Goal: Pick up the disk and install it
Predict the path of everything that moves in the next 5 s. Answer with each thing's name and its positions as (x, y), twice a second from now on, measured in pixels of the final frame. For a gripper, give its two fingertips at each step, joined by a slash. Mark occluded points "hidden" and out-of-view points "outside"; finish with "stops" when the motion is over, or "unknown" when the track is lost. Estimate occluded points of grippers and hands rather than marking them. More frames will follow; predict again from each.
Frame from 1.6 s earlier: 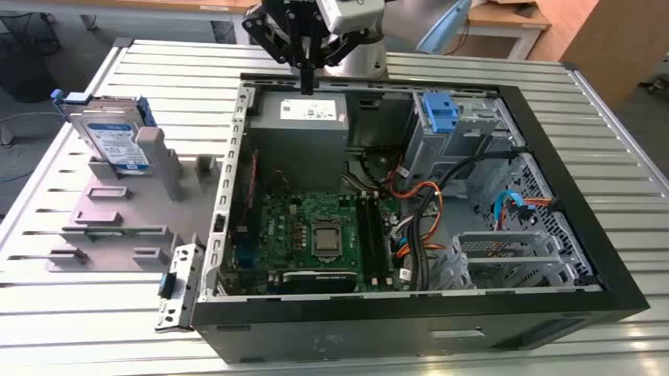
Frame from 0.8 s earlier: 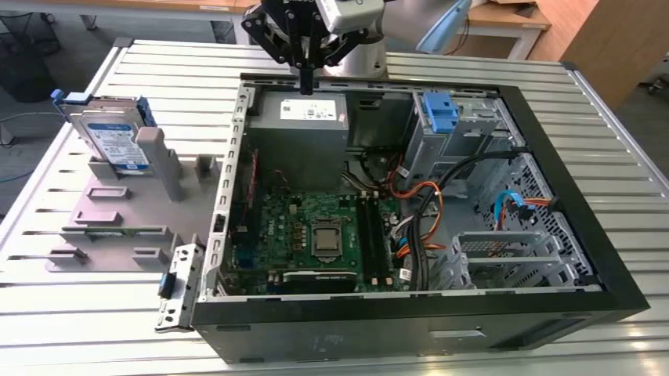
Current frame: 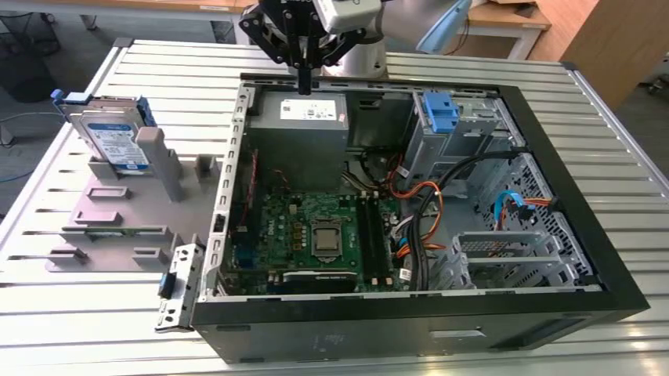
gripper: (309, 90)/(309, 90) (307, 90)/(306, 90) (304, 90)/(304, 90) (301, 90)/(300, 90) (298, 90)/(297, 90) (295, 90)/(295, 90) (293, 90)/(293, 90) (292, 90)/(292, 90) stops

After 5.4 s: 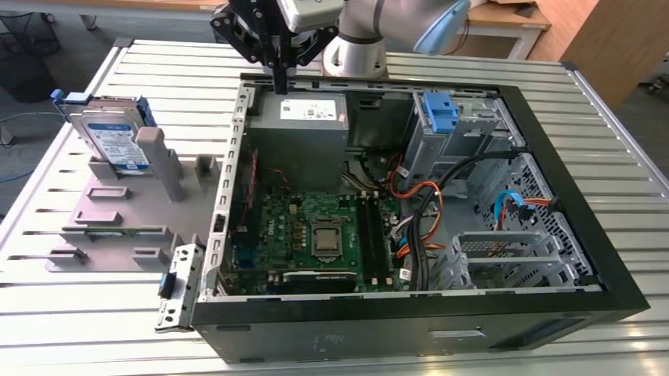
gripper: (286, 90)/(286, 90) (285, 90)/(284, 90) (283, 90)/(282, 90) (280, 90)/(280, 90) (280, 90)/(279, 90) (278, 90)/(278, 90) (276, 90)/(275, 90) (272, 90)/(272, 90) (269, 89)/(269, 89) stops

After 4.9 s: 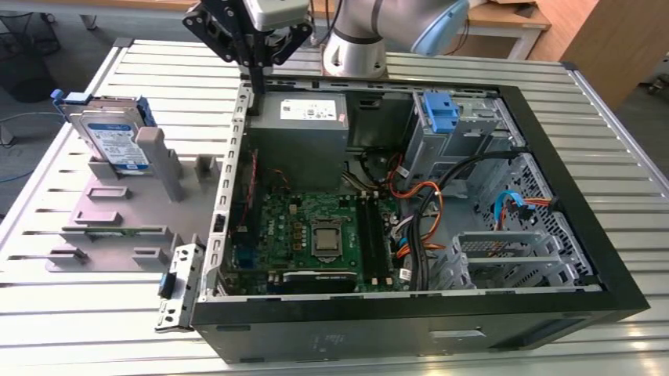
gripper: (266, 89)/(265, 89) (264, 89)/(263, 89) (263, 89)/(262, 89) (262, 89)/(261, 89) (259, 89)/(258, 89) (254, 89)/(253, 89) (249, 89)/(248, 89) (243, 89)/(243, 89) (237, 88)/(237, 88) (231, 88)/(230, 88) (225, 88)/(225, 88)

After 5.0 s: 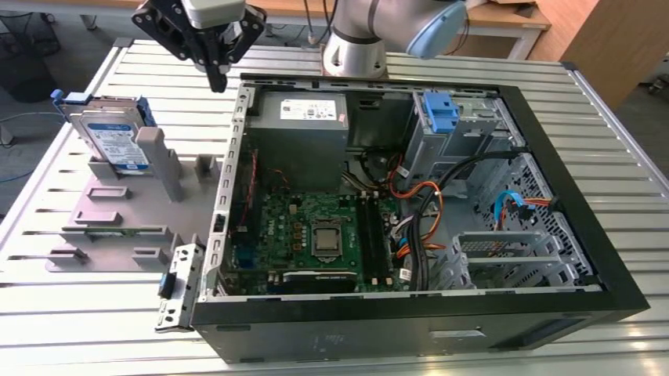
gripper: (225, 88)/(225, 88) (219, 88)/(219, 88) (214, 87)/(213, 87) (208, 87)/(208, 87) (204, 87)/(203, 87) (199, 86)/(198, 86) (194, 86)/(194, 86) (189, 86)/(189, 86) (184, 86)/(183, 86) (178, 85)/(178, 85) (172, 85)/(171, 85)

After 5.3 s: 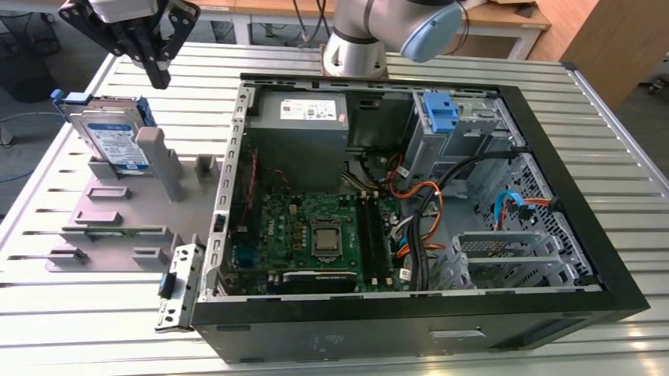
gripper: (168, 85)/(168, 85) (162, 84)/(162, 84) (160, 84)/(159, 84) (159, 84)/(158, 84) (156, 84)/(156, 84) (153, 84)/(152, 84) (151, 84)/(151, 84) (151, 84)/(150, 84) (148, 84)/(148, 84) (145, 84)/(144, 84) (140, 84)/(139, 84)

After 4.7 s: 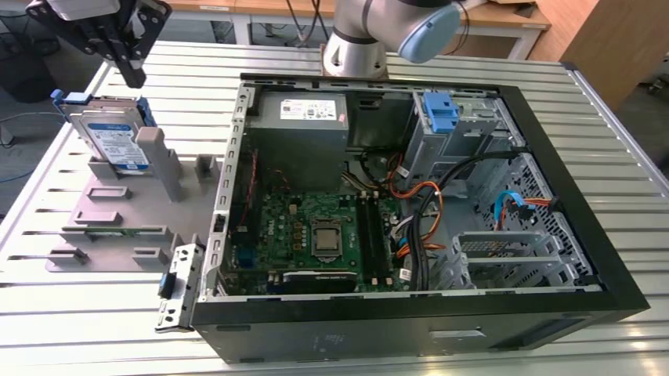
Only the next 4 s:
gripper: (143, 84)/(142, 84) (137, 83)/(137, 83) (135, 83)/(134, 83) (132, 82)/(132, 82) (128, 79)/(127, 79) (122, 77)/(121, 77) (115, 76)/(115, 76) (109, 76)/(108, 76) (105, 76)/(105, 76)

